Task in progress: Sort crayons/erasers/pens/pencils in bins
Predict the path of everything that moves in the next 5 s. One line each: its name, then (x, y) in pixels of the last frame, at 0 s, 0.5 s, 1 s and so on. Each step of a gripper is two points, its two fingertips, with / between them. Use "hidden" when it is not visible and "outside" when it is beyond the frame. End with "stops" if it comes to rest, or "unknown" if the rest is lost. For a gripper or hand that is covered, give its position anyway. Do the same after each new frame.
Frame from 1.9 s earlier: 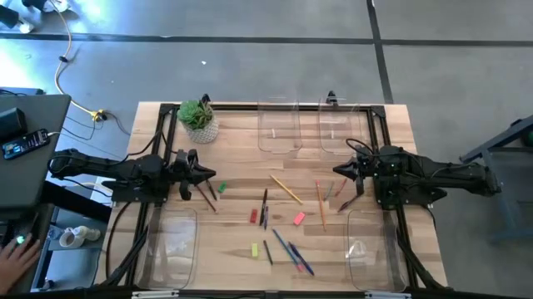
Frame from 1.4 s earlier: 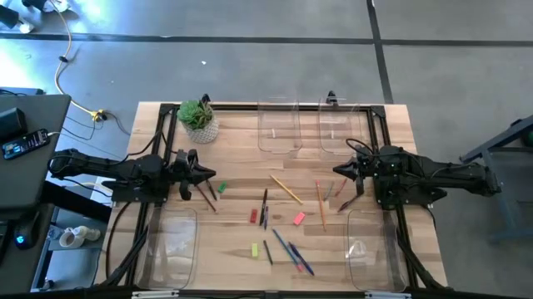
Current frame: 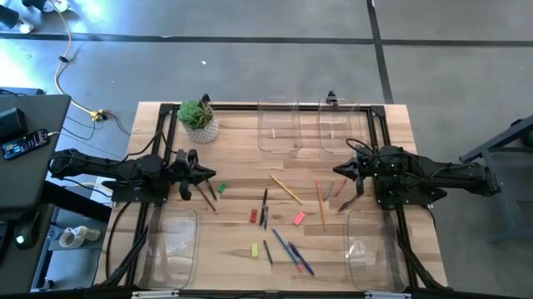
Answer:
robot's right gripper: (332, 170)/(332, 170) (332, 170)/(332, 170) (332, 169)/(332, 169) (332, 159)/(332, 159) (334, 151)/(334, 151) (340, 138)/(340, 138) (329, 151)/(329, 151) (325, 167)/(325, 167) (319, 182)/(321, 181) (316, 186)/(321, 184) (315, 189)/(321, 187)

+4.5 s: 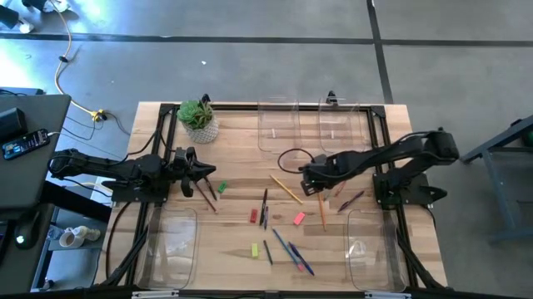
orange pencil: (321, 205) (321, 205) (322, 205) (324, 205) (319, 203) (311, 200) (311, 180) (327, 145) (341, 122) (337, 121) (336, 130)
robot's right gripper: (316, 186)/(321, 184) (315, 189)/(321, 187) (316, 191)/(321, 189) (318, 189)/(319, 189) (313, 189)/(313, 189) (304, 187)/(304, 187) (302, 164)/(303, 164) (320, 128)/(320, 128) (341, 94)/(341, 94) (331, 109)/(331, 109) (332, 121)/(332, 120)

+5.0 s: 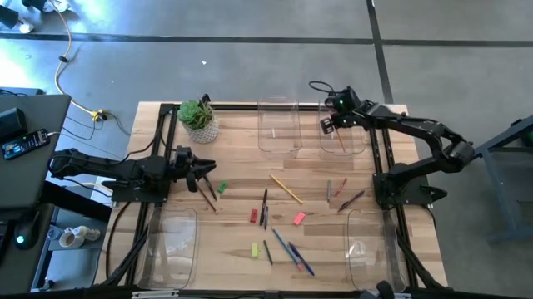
robot's left gripper: (215, 162)/(216, 166) (212, 155)/(213, 158) (199, 159)/(202, 161) (196, 168)/(200, 169) (193, 175)/(197, 175) (196, 177)/(201, 176) (201, 174)/(209, 173) (200, 175)/(207, 174) (202, 177)/(209, 176) (204, 176)/(210, 175) (208, 173)/(210, 173)
robot's right gripper: (332, 121)/(332, 120) (334, 126)/(334, 126) (333, 127)/(335, 126) (330, 118)/(333, 117) (331, 98)/(335, 95) (333, 94)/(337, 92) stops

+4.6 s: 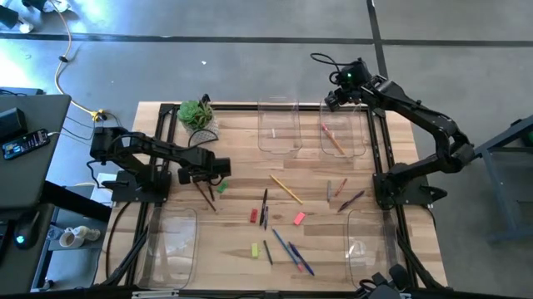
black pen: (209, 184) (210, 183) (212, 180) (204, 179) (190, 187) (176, 212) (162, 238) hidden hidden hidden hidden
robot's left gripper: (205, 176)/(210, 175) (208, 172)/(211, 172) (210, 168)/(212, 168) (207, 165)/(209, 165) (196, 171)/(198, 171) (184, 207)/(186, 207) (171, 227)/(174, 227) (172, 232)/(174, 233) (176, 229)/(178, 230) stops
robot's right gripper: (336, 93)/(340, 90) (336, 93)/(340, 90) (336, 93)/(340, 90) (336, 93)/(340, 91) (335, 94)/(339, 92) (329, 99)/(332, 96) (318, 110)/(322, 107) (303, 139)/(306, 135) (298, 171)/(300, 168) (301, 198)/(303, 194) (302, 213)/(302, 207)

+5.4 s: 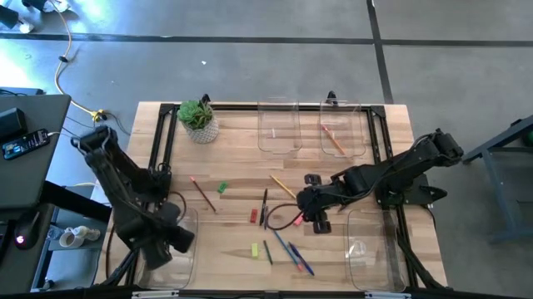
robot's left gripper: (174, 231)/(180, 234) (195, 205)/(200, 207) (198, 198)/(203, 200) (199, 195)/(204, 198) (199, 195)/(204, 198) (199, 195)/(204, 198) (199, 194)/(205, 197) (201, 191)/(206, 194) (203, 184)/(208, 188) (206, 170)/(211, 174) (206, 159)/(212, 162)
robot's right gripper: (303, 217)/(301, 206) (304, 222)/(299, 212) (303, 224)/(297, 215) (302, 222)/(296, 214) (302, 222)/(297, 214) (301, 219)/(300, 215) (301, 221)/(300, 217) (295, 217)/(294, 213) (281, 198)/(282, 195) (278, 160)/(280, 157) (282, 133)/(284, 130)

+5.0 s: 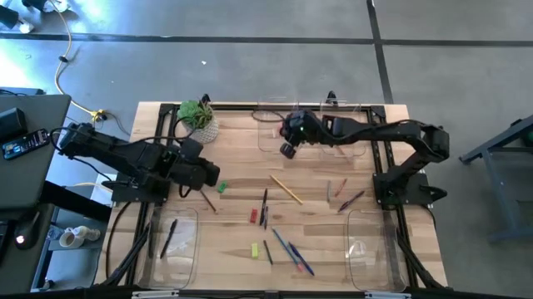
pink eraser: hidden (283, 138) (284, 138) (285, 140) hidden (285, 149) stops
robot's left gripper: (206, 159)/(212, 162) (205, 150)/(211, 152) (207, 151)/(214, 154) (212, 164)/(219, 167) (211, 174)/(217, 177) (203, 182)/(209, 184) (200, 182)/(207, 182) (194, 176)/(201, 174) (193, 184)/(199, 181) (187, 179)/(193, 175) (188, 178)/(194, 175)
robot's right gripper: (282, 133)/(284, 130) (282, 138)/(283, 136) (286, 143)/(288, 140) (286, 143)/(288, 140) (284, 142)/(288, 136) (287, 139)/(291, 132) (299, 144)/(301, 137) (303, 144)/(304, 136) stops

